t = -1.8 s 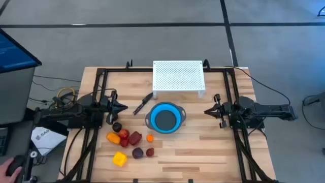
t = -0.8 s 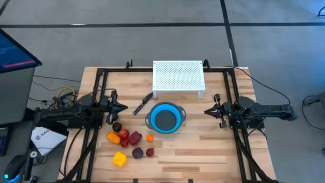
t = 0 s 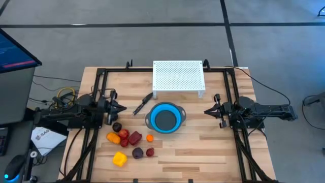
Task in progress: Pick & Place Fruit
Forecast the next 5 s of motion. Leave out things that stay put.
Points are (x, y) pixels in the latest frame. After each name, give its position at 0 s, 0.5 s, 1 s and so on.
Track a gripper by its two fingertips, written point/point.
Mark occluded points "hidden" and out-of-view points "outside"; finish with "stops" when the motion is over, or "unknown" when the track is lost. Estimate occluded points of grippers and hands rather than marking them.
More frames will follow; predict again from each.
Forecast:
blue and gray colander: (166, 117) (166, 117) (166, 117) (166, 117) (165, 118) (164, 122) (167, 117) (169, 85) (176, 71) (175, 63) (167, 61)
robot's left gripper: (127, 108)/(127, 108) (133, 104)/(133, 105) (153, 110)/(153, 114) (152, 104)/(154, 109) (152, 108)/(154, 112) (155, 111)/(156, 112) (159, 105)/(159, 105) (159, 71)/(159, 72) (167, 60)/(168, 60) (164, 54)/(164, 54) (157, 54)/(157, 54)

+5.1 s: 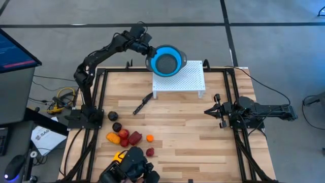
dark mangosteen: (113, 116) (113, 116) (113, 116) (113, 116) (113, 116) (113, 116) (113, 116) (113, 116) (113, 116) (113, 116) (119, 112)
robot's left gripper: (157, 54)/(157, 54) (157, 56)/(157, 56) (158, 57)/(159, 58) (157, 55)/(160, 57) (150, 46)/(153, 50) (139, 78)/(139, 85) (130, 99)/(130, 105) (117, 108)/(122, 115) (110, 110)/(118, 117) (108, 113)/(115, 119) (110, 114)/(115, 119)

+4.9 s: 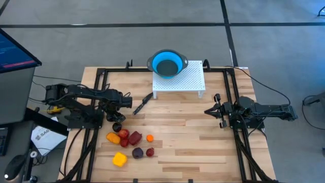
dark mangosteen: (113, 116) (142, 95) (166, 74) (168, 58) (167, 59) (166, 60) (166, 62) (167, 62) (167, 63) stops
robot's left gripper: (109, 114)/(114, 119) (133, 100)/(136, 106) (169, 67)/(171, 74) (166, 56)/(170, 62) (165, 56)/(170, 63) (164, 55)/(168, 62) (163, 58)/(167, 65) (165, 58)/(169, 65) (164, 56)/(169, 66) (164, 52)/(170, 63) (156, 67)/(159, 80)
robot's right gripper: (205, 112)/(205, 112) (205, 112)/(205, 112) (205, 112)/(205, 111) (205, 111)/(205, 111) (205, 111)/(205, 111) (205, 111)/(205, 111) (205, 111)/(205, 111) (205, 111)/(205, 111) (205, 111)/(205, 111) (205, 111)/(205, 111) (213, 107)/(213, 106)

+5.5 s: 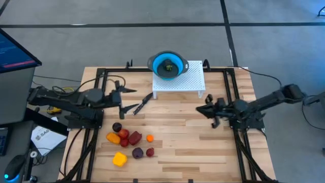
small orange: (150, 138) (150, 138) (150, 138) (150, 138) (150, 138) (150, 138) (150, 137) (150, 137) (150, 136) (155, 114) (165, 83)
robot's left gripper: (137, 92)/(139, 104) (134, 101)/(135, 112) (134, 102)/(135, 113) (134, 102)/(135, 113) (134, 102)/(135, 114) (134, 102)/(135, 113) (134, 102)/(135, 113) (134, 102)/(135, 113) (134, 102)/(135, 113) (137, 104)/(138, 115) (141, 107)/(142, 117)
robot's right gripper: (195, 109)/(195, 108) (158, 118)/(158, 118) (149, 141)/(148, 140) (152, 142)/(152, 142) (159, 140)/(159, 140) (155, 135)/(155, 133) (149, 141)/(149, 131) (149, 141)/(148, 133) (148, 140)/(148, 135) (151, 124)/(151, 119) (166, 70)/(169, 66)

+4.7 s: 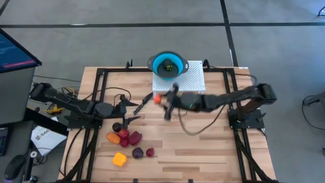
small orange: (158, 99) (169, 72) (174, 61) (173, 64) hidden (175, 69) stops
robot's left gripper: (140, 105)/(141, 116) (141, 106)/(143, 117) (142, 106)/(143, 117) (142, 106)/(143, 117) (142, 106)/(143, 117) (142, 107)/(143, 118) (141, 111)/(142, 122) (141, 113)/(141, 124) (141, 113)/(141, 124) (141, 113)/(141, 124) (144, 115)/(144, 125)
robot's right gripper: (155, 100)/(157, 94) (170, 62)/(174, 59) (171, 63)/(175, 60) (171, 66)/(176, 61) (168, 64)/(175, 58) (163, 70)/(168, 63) (155, 128)/(156, 117) (151, 156)/(149, 144) (149, 160)/(146, 149) (149, 154)/(148, 147) (150, 125)/(149, 119)

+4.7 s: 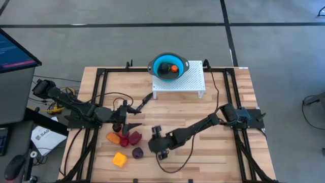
small dark red pomegranate: hidden hidden (148, 115) (148, 115) (148, 115) (146, 120) (144, 127) (142, 132) (142, 132) (142, 132) hidden
robot's left gripper: (142, 113)/(142, 124) (147, 112)/(148, 121) (148, 107)/(150, 116) (149, 109)/(151, 117) (150, 111)/(151, 118) (149, 125)/(147, 132) (147, 131)/(142, 137) (146, 131)/(141, 137) (146, 130)/(141, 137) (147, 129)/(142, 136) (150, 124)/(143, 134)
robot's right gripper: (152, 145)/(151, 140) (148, 117)/(148, 111) (148, 115)/(149, 110) (145, 117)/(147, 111) (145, 119)/(147, 110) (156, 126)/(157, 116) (147, 136)/(151, 125) (143, 137)/(145, 127) (140, 137)/(141, 128) (140, 138)/(140, 132) (146, 145)/(146, 138)

